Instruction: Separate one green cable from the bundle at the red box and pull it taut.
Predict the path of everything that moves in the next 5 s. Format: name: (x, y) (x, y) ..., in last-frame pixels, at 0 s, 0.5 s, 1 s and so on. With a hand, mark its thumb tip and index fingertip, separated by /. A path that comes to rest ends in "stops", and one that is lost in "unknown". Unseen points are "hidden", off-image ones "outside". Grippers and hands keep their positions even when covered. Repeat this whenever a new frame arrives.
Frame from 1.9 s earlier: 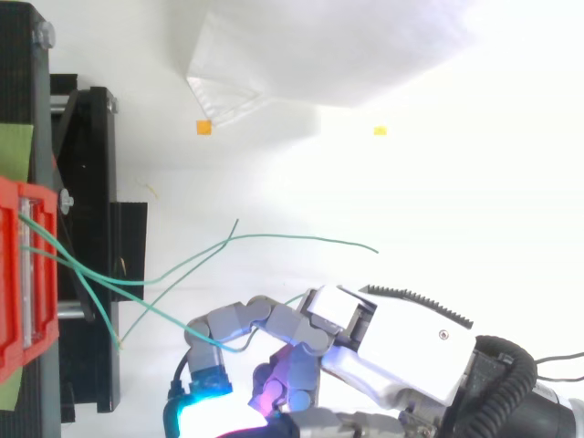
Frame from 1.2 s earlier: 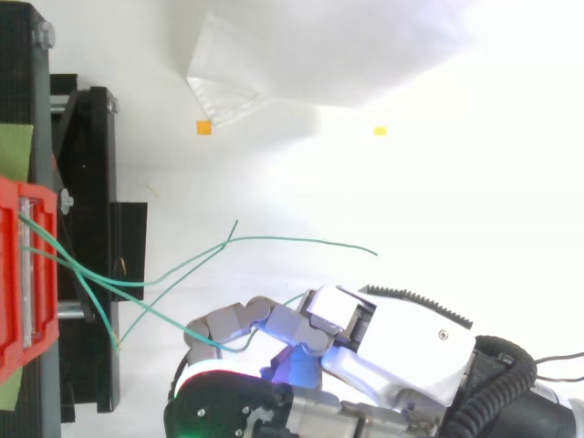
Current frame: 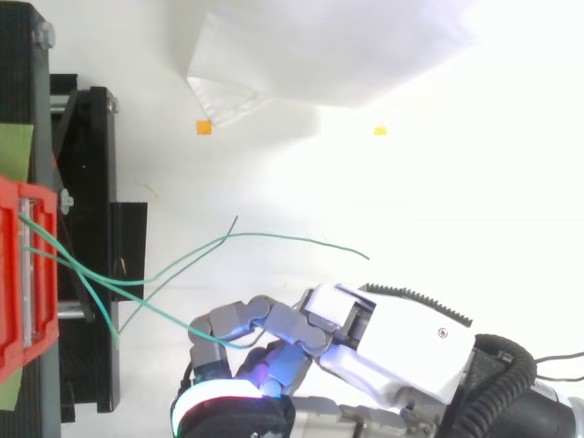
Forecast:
robot hand: (182, 415)/(210, 436) (179, 426)/(203, 436) (176, 436)/(196, 436) (182, 436)/(187, 436) (190, 436)/(178, 436) (178, 436)/(177, 436) (170, 436)/(176, 436) (174, 436)/(183, 436) (181, 436)/(199, 436) (182, 436)/(204, 436) (175, 436)/(202, 436)

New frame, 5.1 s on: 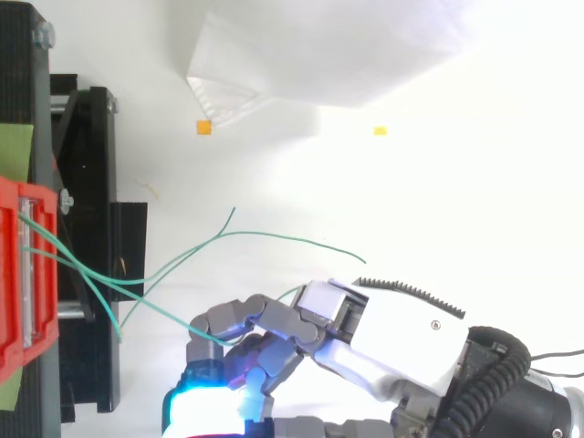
green cable: (173, 318) (173, 318) (172, 318) (172, 318) (174, 322) (175, 322) (171, 321) (171, 324) (170, 327) (171, 328) (174, 330)
robot hand: (173, 436)/(202, 436) (177, 436)/(205, 436) (181, 436)/(208, 436) (184, 436)/(211, 436) (187, 436)/(195, 436) (185, 436)/(192, 436) (182, 436)/(212, 436) (181, 436)/(212, 436) (179, 436)/(212, 436) (180, 436)/(200, 436) (183, 436)/(187, 436)

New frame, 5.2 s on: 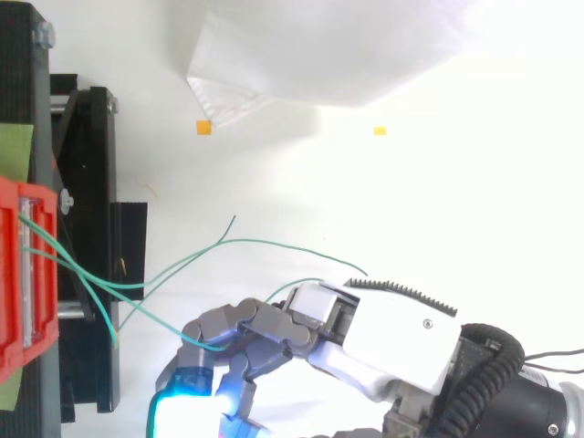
green cable: (176, 331) (176, 325) (178, 310) (211, 309) (207, 304) (166, 292) (141, 285) (157, 266) (149, 273) stops
green cable: (187, 258) (186, 256) (185, 249) (188, 242) (186, 236) (175, 232) (145, 239) (118, 238) (127, 234) (131, 232) (135, 232)
green cable: (124, 278) (124, 276) (124, 268) (128, 263) (132, 261) (135, 250) (128, 214) (114, 211) (121, 216) (125, 217) (127, 217)
robot hand: (184, 436)/(183, 436) (182, 436)/(144, 429) (193, 436)/(140, 400) (313, 436)/(239, 379) outside outside outside outside outside outside outside

